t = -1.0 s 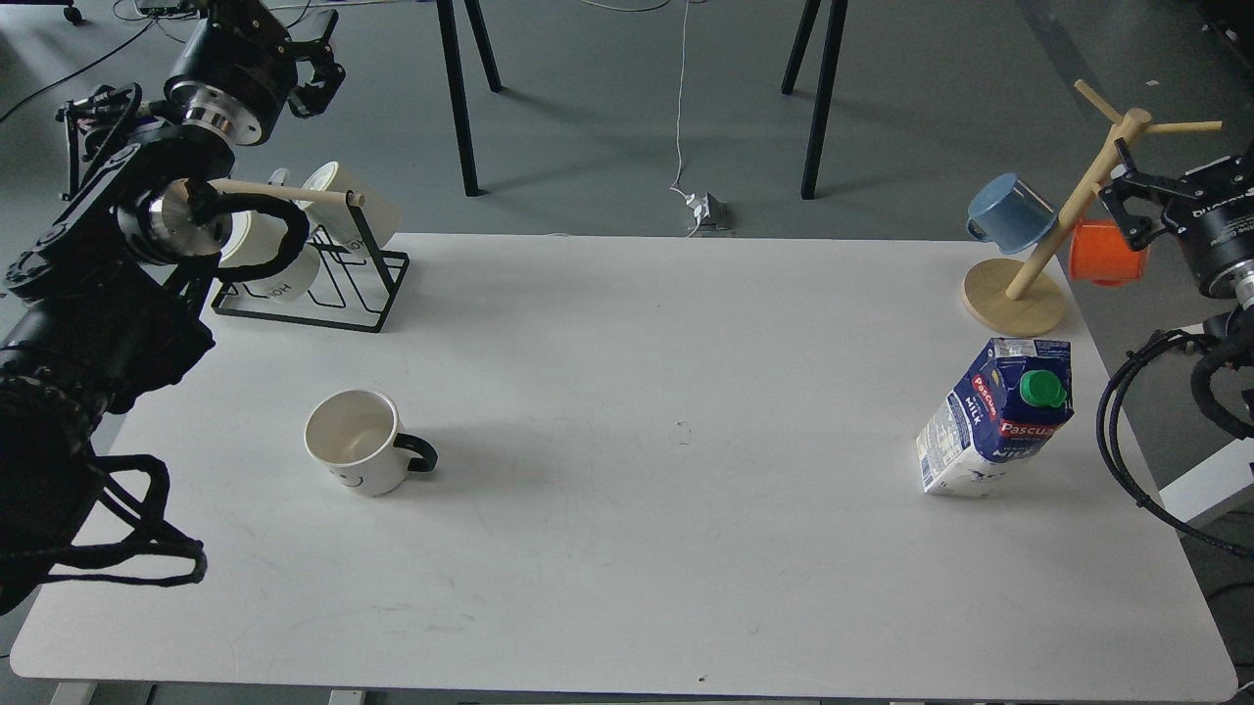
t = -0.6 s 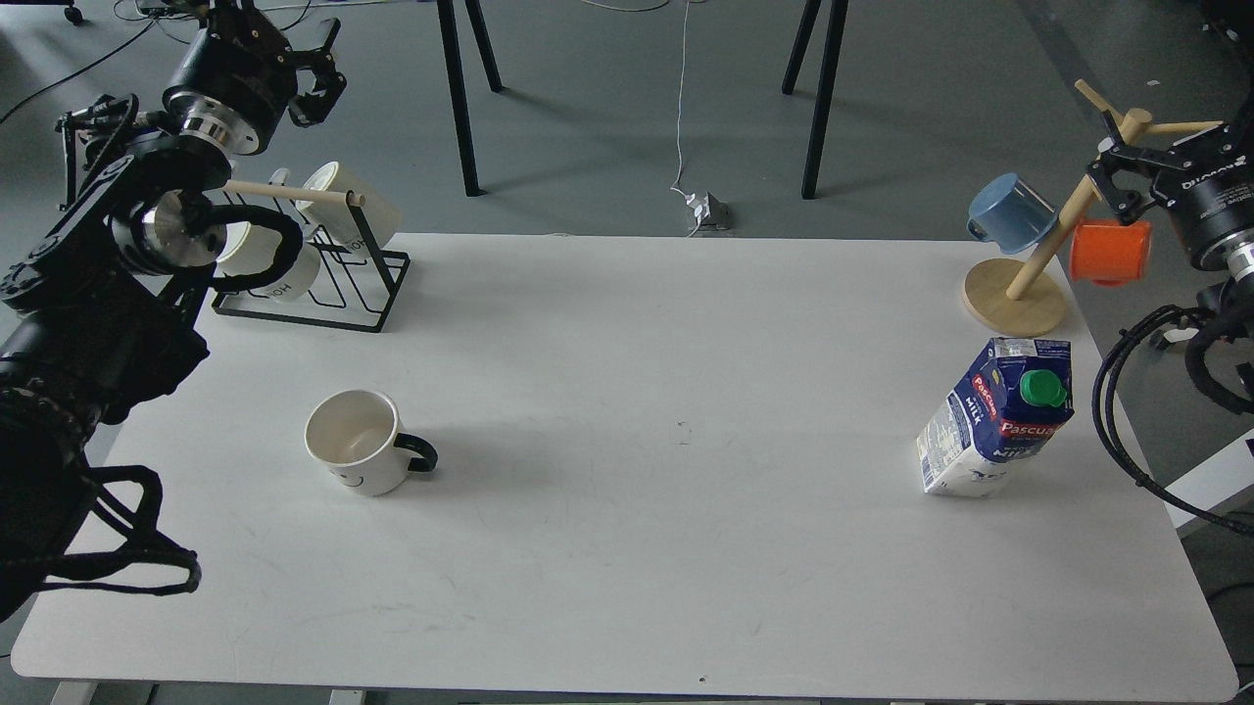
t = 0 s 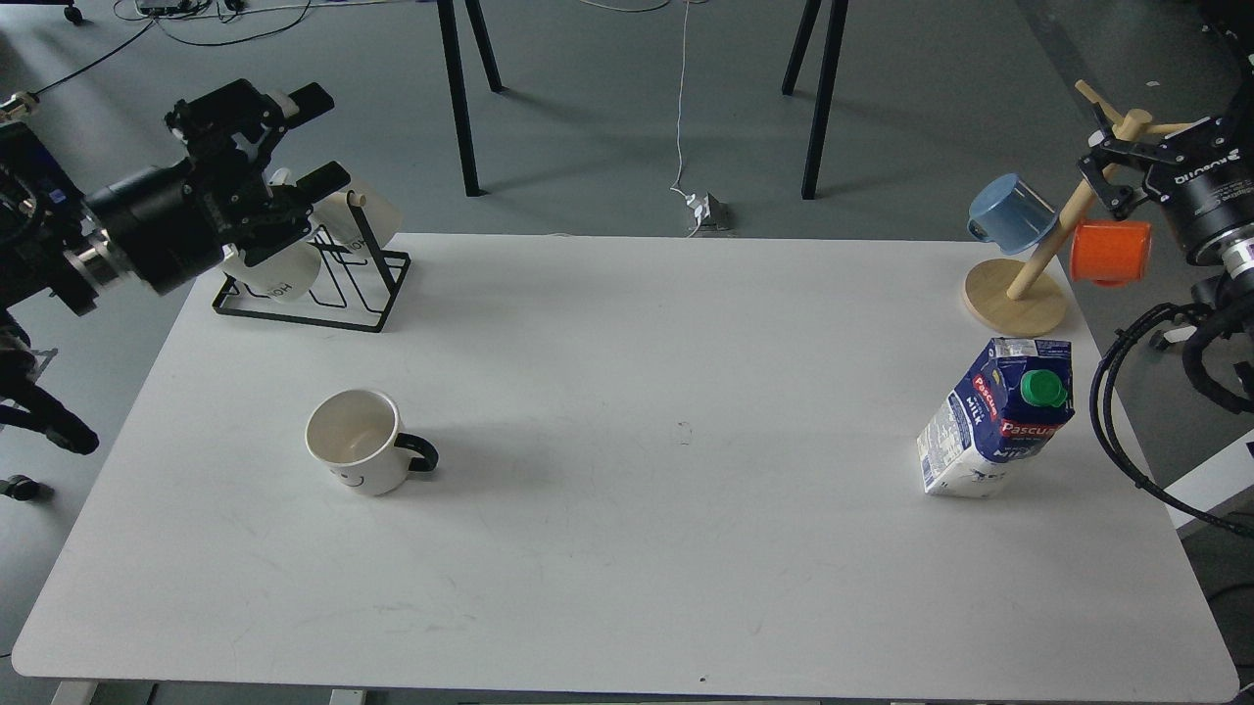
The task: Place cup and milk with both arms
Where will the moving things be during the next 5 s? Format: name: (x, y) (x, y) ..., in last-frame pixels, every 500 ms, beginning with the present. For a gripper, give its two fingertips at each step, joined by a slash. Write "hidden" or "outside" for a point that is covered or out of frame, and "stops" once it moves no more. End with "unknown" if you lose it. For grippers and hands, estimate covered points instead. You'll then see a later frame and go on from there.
white mug with black handle: (364, 443) (364, 443) (364, 443) (369, 444) (415, 440) (578, 392) (629, 425) (679, 458) (698, 470) stops
robot's left gripper: (332, 102)/(349, 167) (340, 362)/(303, 348) (343, 414)/(305, 390) (341, 420)/(328, 413) (364, 399)/(362, 398) (572, 354)/(570, 352) (684, 432)/(680, 428) (680, 444)/(652, 417) (662, 215)/(612, 212) outside/(427, 79) outside/(371, 68)
robot's right gripper: (1213, 54)/(1095, 112) (1236, 51)/(1115, 114) (1237, 55)/(1117, 118) (1236, 57)/(1116, 120) (1243, 56)/(1122, 120) (1252, 53)/(1131, 117) outside/(1155, 112) outside/(1167, 108) outside/(1209, 94) outside/(1228, 236) outside/(1139, 501)

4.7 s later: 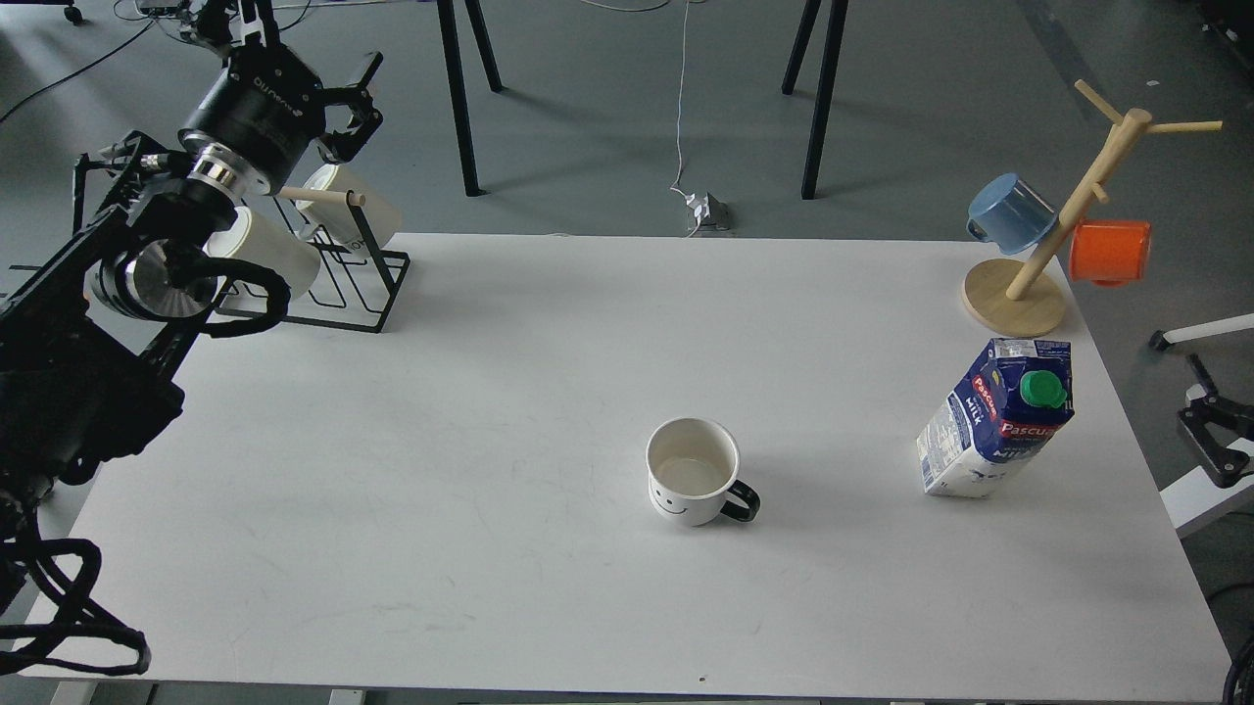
blue and white milk carton: (995, 417) (995, 417) (995, 417) (995, 417) (980, 417) (954, 417) (859, 425) (804, 432) stops
robot's left gripper: outside/(389, 74) outside/(358, 66) outside/(353, 66) outside/(348, 71) outside/(307, 80) outside/(308, 80) outside/(306, 78) outside/(294, 82) (221, 1)/(296, 86) outside/(297, 79) outside/(293, 75)
robot's right gripper: outside/(1192, 366) (1158, 513)/(1055, 528) (1080, 469)/(983, 485) (1060, 429)/(965, 446) (1067, 410)/(993, 420) (1001, 394)/(952, 403) (869, 405)/(822, 421) (837, 406)/(788, 425) (844, 413)/(766, 443) (863, 423)/(781, 455) (977, 514)/(894, 550)

